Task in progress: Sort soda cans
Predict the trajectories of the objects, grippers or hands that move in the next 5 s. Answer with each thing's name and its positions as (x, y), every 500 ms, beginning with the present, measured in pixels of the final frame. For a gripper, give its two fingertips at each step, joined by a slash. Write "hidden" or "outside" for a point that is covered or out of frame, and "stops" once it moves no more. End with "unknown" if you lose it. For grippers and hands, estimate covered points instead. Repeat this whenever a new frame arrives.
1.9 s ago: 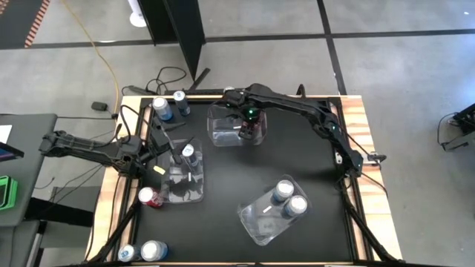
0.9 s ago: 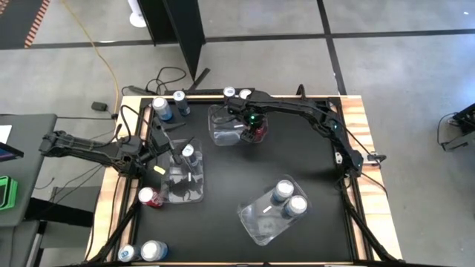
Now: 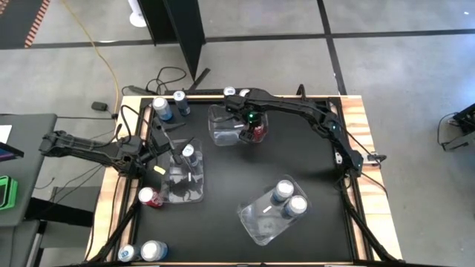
red soda can: (245, 101) hidden hidden (245, 101) (245, 101) (245, 101) (245, 101) (244, 101) (242, 104) (239, 106) (240, 114)
right gripper: (252, 136)/(259, 121) (252, 131)/(258, 115) (245, 114)/(254, 101) (240, 100)/(251, 91) (239, 100)/(252, 92) (239, 102)/(252, 94) (239, 104)/(251, 96) (239, 106)/(250, 98) (236, 109)/(248, 100) (234, 111)/(245, 102) (234, 119)/(245, 110)

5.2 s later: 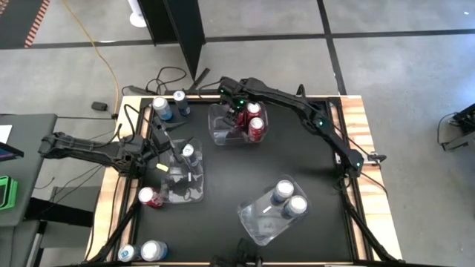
right gripper: (234, 122)/(246, 113) (232, 122)/(246, 112) (230, 116)/(246, 106) (228, 111)/(243, 101) (225, 105)/(240, 96) (223, 103)/(238, 94) (222, 105)/(237, 96) (221, 105)/(237, 96) (220, 106)/(236, 97) (219, 107)/(235, 98) (223, 105)/(238, 95)

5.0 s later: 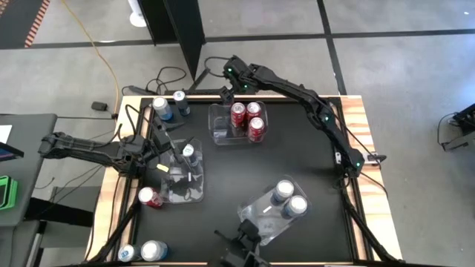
slim blue and silver can: (229, 97) (229, 97) (229, 97) (229, 98) (229, 98) (228, 98) (227, 98) (226, 99) (224, 101) (222, 101) (219, 101)
right gripper: (223, 105)/(238, 95) (222, 105)/(237, 96) (222, 105)/(237, 96) (222, 105)/(237, 96) (223, 105)/(236, 97) (223, 105)/(233, 98) (223, 105)/(232, 98) (222, 105)/(231, 99) (221, 107)/(230, 100) (219, 107)/(227, 100) (217, 108)/(224, 100)

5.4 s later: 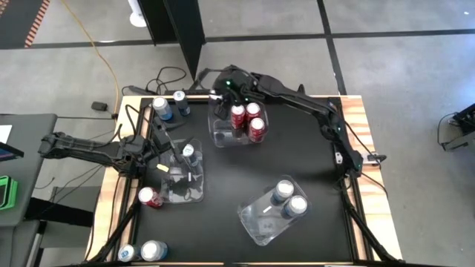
slim blue and silver can: (217, 102) (211, 125) (207, 156) (195, 161) (195, 166) (195, 168) (195, 170) stops
left gripper: (186, 122)/(193, 137) (180, 119)/(189, 131) (174, 117)/(182, 131) (168, 121)/(178, 134) (167, 122)/(176, 135) (167, 122)/(176, 135) (167, 122)/(176, 135) (167, 122)/(176, 135) (167, 122)/(176, 135) (171, 125)/(177, 139) (179, 130)/(182, 146)
right gripper: (215, 109)/(221, 99) (210, 132)/(214, 122) (207, 162)/(209, 152) (196, 166)/(197, 156) (195, 171)/(197, 161) (195, 173)/(196, 163) (195, 175)/(197, 165) (195, 177)/(197, 164) (194, 178)/(195, 162) (194, 174)/(195, 156) (205, 157)/(205, 138)

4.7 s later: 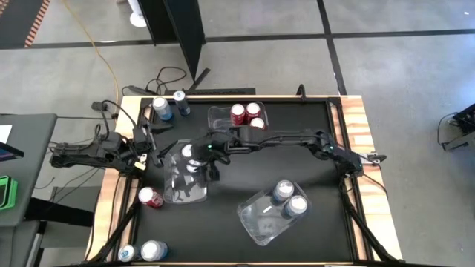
red soda can: (151, 198) (151, 198) (151, 198) (151, 198) (151, 198) (151, 198) (152, 198) (152, 198) (153, 198) (150, 190) (162, 170)
left gripper: (173, 126)/(178, 141) (185, 134)/(185, 150) (182, 156)/(176, 171) (171, 185)/(156, 198) (166, 195)/(148, 207) (165, 194)/(148, 208) (164, 194)/(149, 207) (163, 194)/(150, 206) (162, 194)/(150, 205) (158, 185)/(148, 197) (168, 164)/(161, 177)
right gripper: (194, 171)/(194, 154) (214, 143)/(214, 125) (225, 131)/(224, 113) (239, 132)/(238, 115) (240, 141)/(238, 124) (239, 147)/(237, 130) (239, 149)/(237, 131) (239, 151)/(237, 132) stops

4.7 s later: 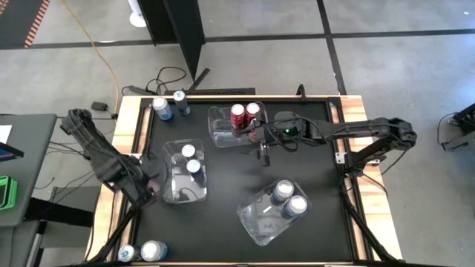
red soda can: (149, 186) (168, 161) (192, 145) (214, 126) (229, 122) (237, 124) (240, 128) (243, 131) stops
left gripper: (157, 182)/(147, 194) (173, 155)/(169, 169) (193, 138)/(193, 153) (215, 120)/(216, 134) (230, 116)/(229, 130) (240, 118)/(235, 132) (243, 122)/(237, 135) (246, 125)/(240, 138) stops
right gripper: (240, 153)/(237, 133) (240, 153)/(237, 133) (240, 153)/(238, 134) (249, 156)/(247, 136) (263, 157)/(262, 136) (267, 163)/(268, 143) (268, 167)/(269, 147) stops

